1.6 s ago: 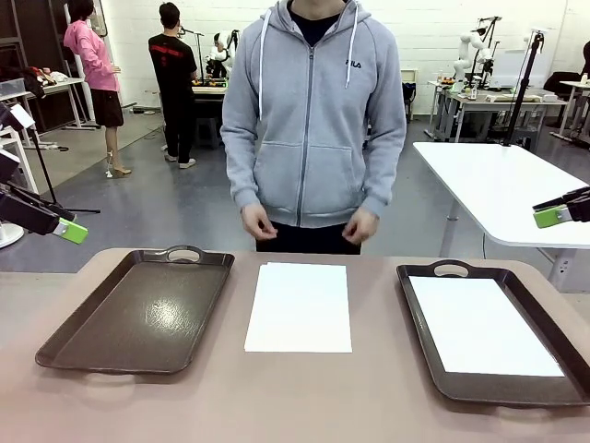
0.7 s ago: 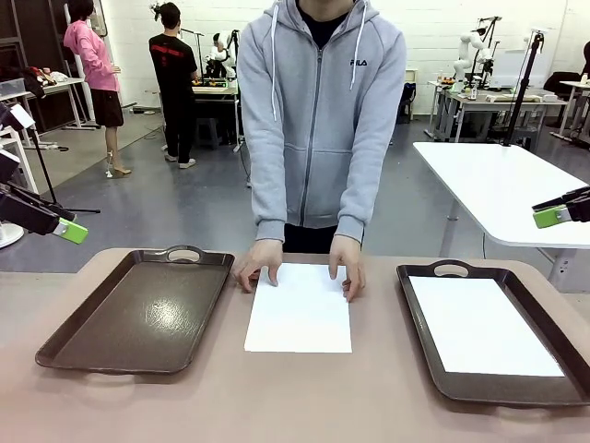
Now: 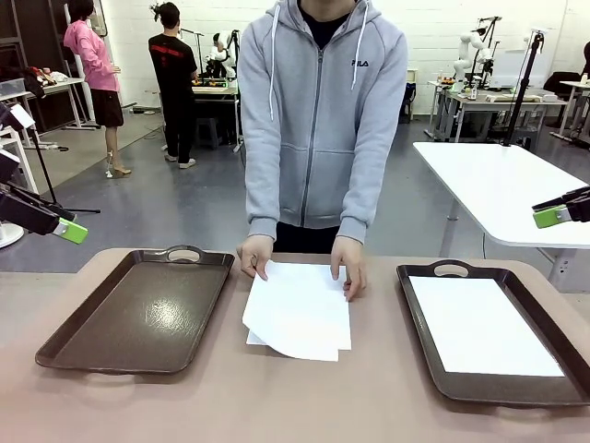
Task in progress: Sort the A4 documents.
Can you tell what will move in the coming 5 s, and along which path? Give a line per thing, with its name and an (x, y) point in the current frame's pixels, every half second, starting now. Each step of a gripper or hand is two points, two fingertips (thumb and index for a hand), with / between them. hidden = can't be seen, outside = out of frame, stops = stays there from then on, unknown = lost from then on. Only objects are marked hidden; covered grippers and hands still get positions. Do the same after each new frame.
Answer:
white A4 sheet: (297, 309) (295, 306) (293, 304) (295, 303) (296, 303) (295, 285) (295, 242) (298, 220) (304, 213) (307, 206) (300, 199)
hand on the left: (265, 279)/(254, 276) (263, 276)/(253, 276) (261, 274)/(252, 276) (261, 274)/(252, 275) (260, 273)/(252, 274) (256, 258)/(249, 260) (265, 223)/(255, 228) (269, 207)/(257, 213) (269, 204)/(257, 210) (266, 202)/(255, 206) (258, 200)/(247, 205)
hand on the right: (336, 279)/(348, 299) (336, 280)/(348, 295) (336, 281)/(347, 292) (337, 281)/(347, 289) (338, 281)/(347, 287) (341, 267)/(347, 273) (339, 232)/(349, 240) (342, 214)/(352, 223) (347, 207)/(356, 217) (356, 201)/(365, 210) (392, 207)/(404, 217)

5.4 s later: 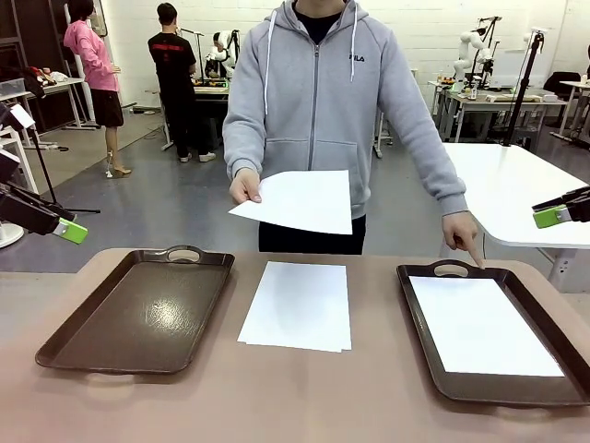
white A4 sheet: (300, 200) (302, 204) (303, 205) (304, 213) (303, 211) stops
robot's right gripper: (535, 214)/(534, 220) (535, 214)/(534, 220) (535, 214)/(534, 220) (535, 214)/(534, 220) (535, 214)/(534, 220) (535, 214)/(534, 220) (532, 216)/(533, 221) (491, 217)/(500, 207) (428, 210)/(431, 188) (387, 219)/(380, 191) (359, 221)/(355, 188)

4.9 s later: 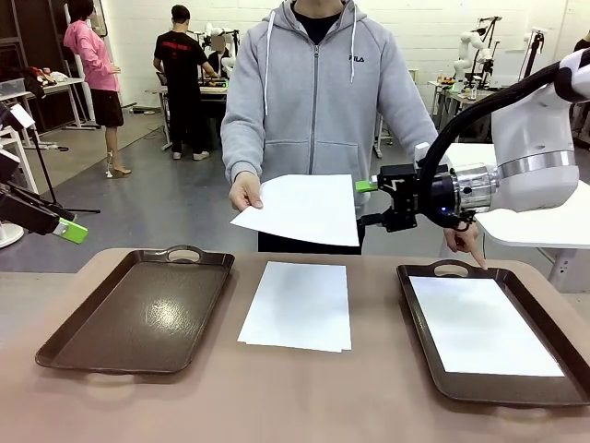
white A4 sheet: (301, 209) (301, 208) (301, 208) (300, 209) (298, 210) (298, 209) (298, 215) (310, 221) (313, 224) (312, 224) (326, 221)
hand on the left: (260, 207)/(248, 212) (260, 206)/(248, 212) (259, 206)/(247, 212) (258, 207)/(246, 212) (257, 209)/(245, 214) (257, 208)/(245, 213) (254, 208)/(245, 218) (261, 237)/(253, 242) (254, 248)/(248, 252) stops
robot's right gripper: (363, 220)/(358, 189) (350, 221)/(346, 187) (337, 224)/(333, 188) (331, 219)/(329, 190) (322, 210)/(321, 199) (324, 207)/(324, 206) stops

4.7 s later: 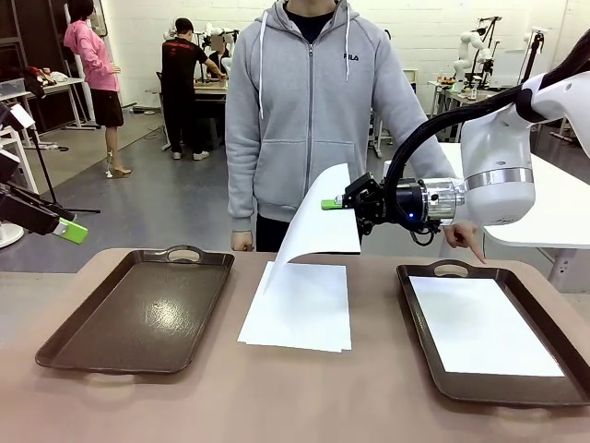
white A4 sheet: (312, 224) (335, 220) (379, 220) (425, 235) (452, 253) (465, 270) (478, 287) (476, 290) (471, 289) (465, 290) (466, 299)
robot's right gripper: (325, 207)/(325, 206) (336, 204)/(336, 203) (387, 202)/(387, 201) (438, 211)/(438, 210) (459, 232)/(459, 232) (474, 248)/(474, 248) (486, 265)/(486, 265) (484, 269)/(484, 269) (483, 268)/(483, 268) (480, 277)/(480, 277) (482, 286)/(482, 286)

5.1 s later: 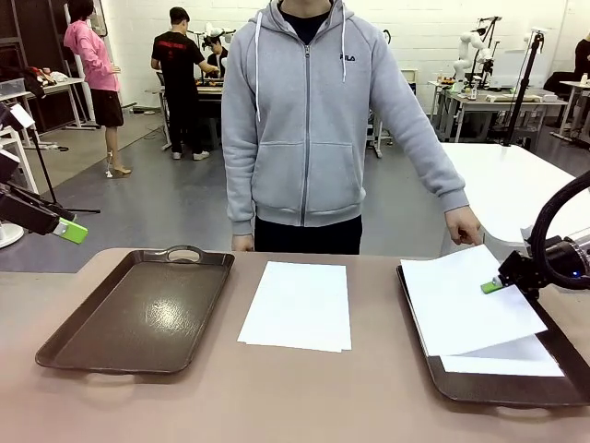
white A4 sheet: (467, 303) (477, 306) (477, 311) (482, 311) (488, 319) (489, 323) stops
hand on the left: (252, 249)/(245, 253) (252, 249)/(245, 253) (251, 249)/(244, 253) (251, 249)/(244, 253) (252, 249)/(245, 253) (253, 249)/(246, 253) (260, 249)/(253, 253) (285, 249)/(279, 254) (270, 249)/(264, 254) (262, 249)/(255, 253) (262, 249)/(255, 253)
robot's right gripper: (484, 291)/(484, 290) (497, 297)/(496, 296) (493, 299)/(493, 299) (501, 303)/(496, 297) (512, 307)/(497, 291) (527, 309)/(502, 284) (535, 308)/(508, 282) (538, 305)/(509, 280) (541, 298)/(511, 273) stops

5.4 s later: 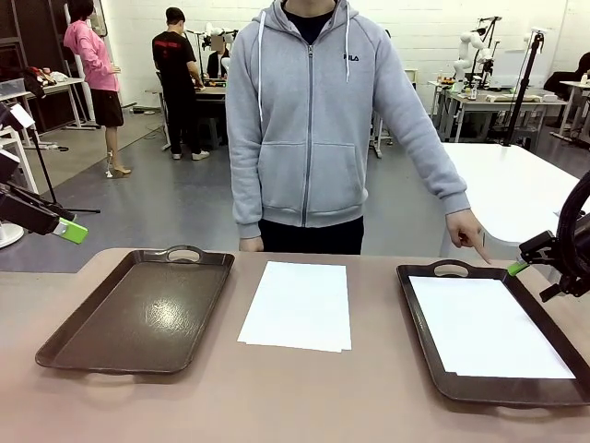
hand on the left: (262, 249)/(255, 253) (261, 249)/(254, 253) (258, 248)/(252, 253) (256, 248)/(251, 252) (257, 248)/(251, 252) (258, 248)/(251, 252) (258, 248)/(252, 252) (258, 248)/(252, 252) (265, 238)/(262, 245) (270, 258)/(258, 268) (278, 270)/(259, 276)
hand on the right: (458, 246)/(490, 263) (456, 244)/(485, 261) (369, 233)/(372, 242) (362, 240)/(367, 247) (359, 245)/(363, 253) (360, 244)/(364, 251) (361, 243)/(365, 250) (361, 243)/(364, 251) (354, 236)/(359, 243) (339, 253)/(352, 272) (336, 258)/(350, 280)
robot's right gripper: (540, 297)/(511, 272) (540, 297)/(511, 272) (540, 297)/(511, 272) (541, 296)/(511, 272) (555, 255)/(527, 239) (531, 212)/(522, 216) (516, 204)/(519, 215) stops

